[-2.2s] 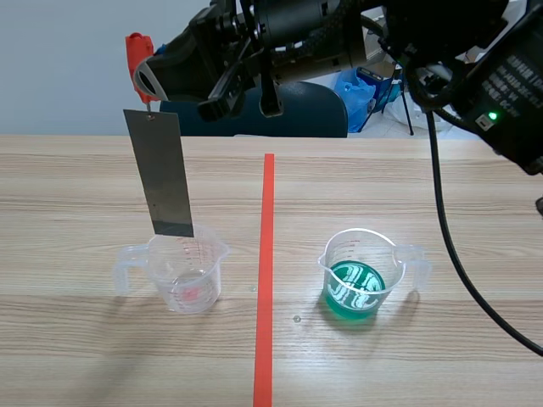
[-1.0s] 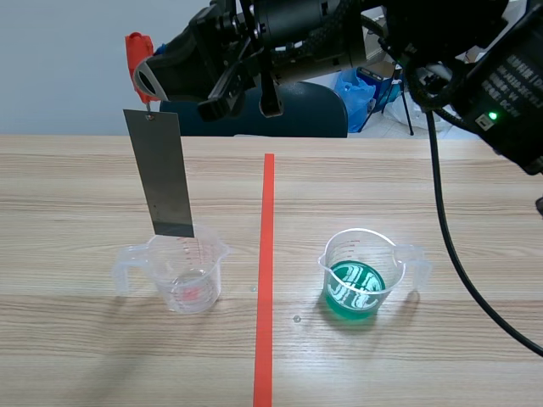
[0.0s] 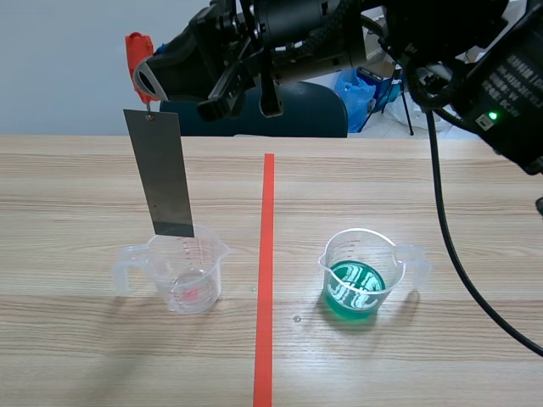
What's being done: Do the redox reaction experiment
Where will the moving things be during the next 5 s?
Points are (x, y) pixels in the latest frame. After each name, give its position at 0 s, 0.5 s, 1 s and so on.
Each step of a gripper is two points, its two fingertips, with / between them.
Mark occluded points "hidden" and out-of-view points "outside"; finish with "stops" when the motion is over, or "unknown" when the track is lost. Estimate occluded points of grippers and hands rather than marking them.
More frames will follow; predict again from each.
metal strip with red clip: (156, 153) (156, 153) (156, 153) (157, 153) (160, 153) (162, 170) (166, 197) (167, 219) (173, 227) (175, 236) (174, 246)
robot's right gripper: (148, 75)/(149, 74) (148, 75)/(149, 74) (148, 75)/(149, 74) (148, 75)/(149, 74) (150, 77)/(151, 76) (152, 78)/(154, 77) (151, 138)/(152, 136) (166, 166)/(167, 165) (159, 182)/(160, 180) (150, 196)/(170, 169) (135, 210)/(178, 151)

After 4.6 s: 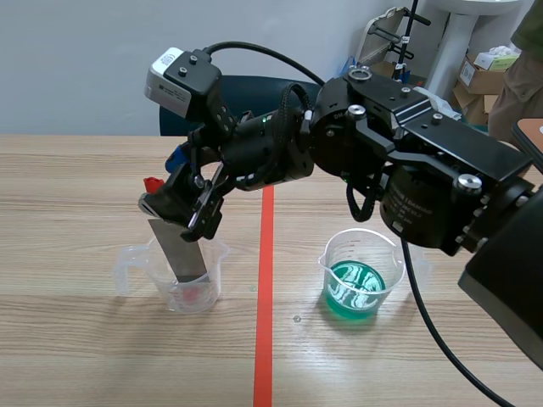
robot's right gripper: (148, 200)/(173, 166) (135, 210)/(178, 152) stops

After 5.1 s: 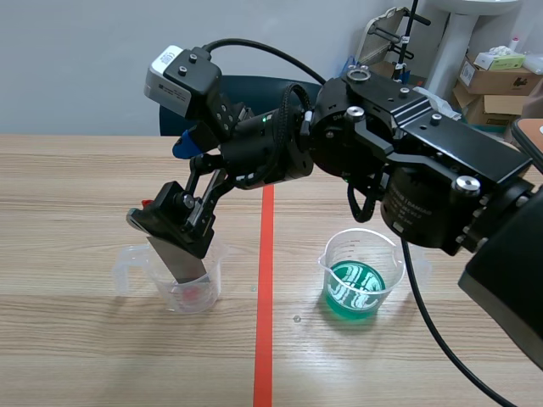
metal strip with red clip: (175, 248) (177, 268) (179, 283) stops
robot's right gripper: (137, 211)/(179, 152) (99, 272)/(145, 177) (198, 191)/(270, 90) (315, 192)/(396, 106) (357, 210)/(445, 139) stops

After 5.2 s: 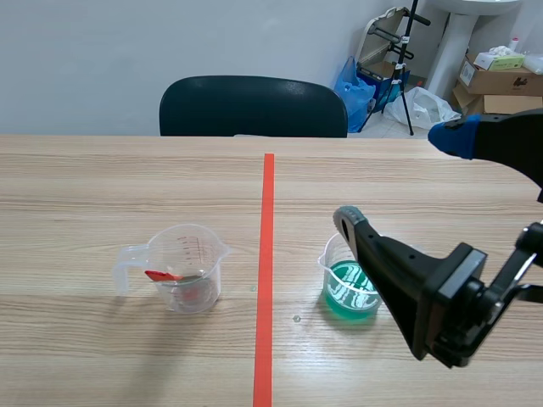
robot's left gripper: outside outside outside outside outside outside outside outside outside/(13, 328) outside/(28, 326) outside/(51, 337)

